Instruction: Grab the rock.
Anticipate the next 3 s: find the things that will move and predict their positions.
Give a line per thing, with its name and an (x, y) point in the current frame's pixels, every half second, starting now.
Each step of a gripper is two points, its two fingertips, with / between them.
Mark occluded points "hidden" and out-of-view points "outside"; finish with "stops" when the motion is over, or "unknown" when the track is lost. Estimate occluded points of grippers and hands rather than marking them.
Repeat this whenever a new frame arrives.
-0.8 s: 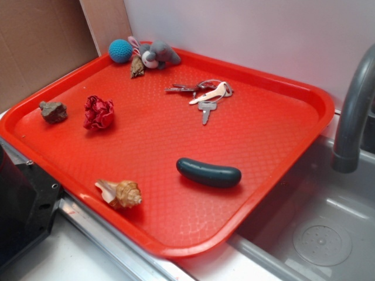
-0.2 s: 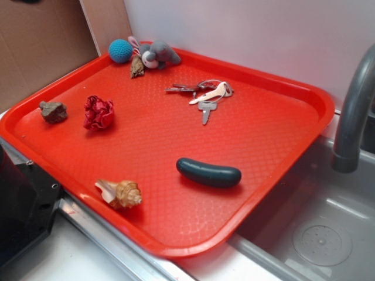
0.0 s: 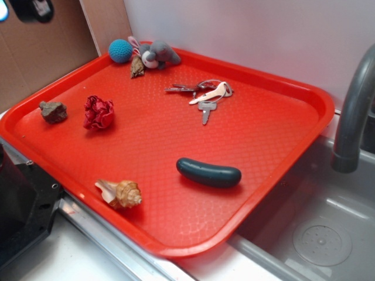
brown-gray rock: (53, 112) (53, 112) (53, 112) (54, 112) (57, 107) (56, 90) (54, 80)
crumpled red paper: (99, 114) (99, 114) (99, 114) (102, 113) (111, 112) stops
robot's right gripper: (8, 21)/(45, 22) (22, 66)/(56, 66) (31, 98)/(57, 105) (47, 116)/(70, 126) (66, 112)/(86, 121) (65, 114)/(81, 122) (67, 49)/(87, 54)

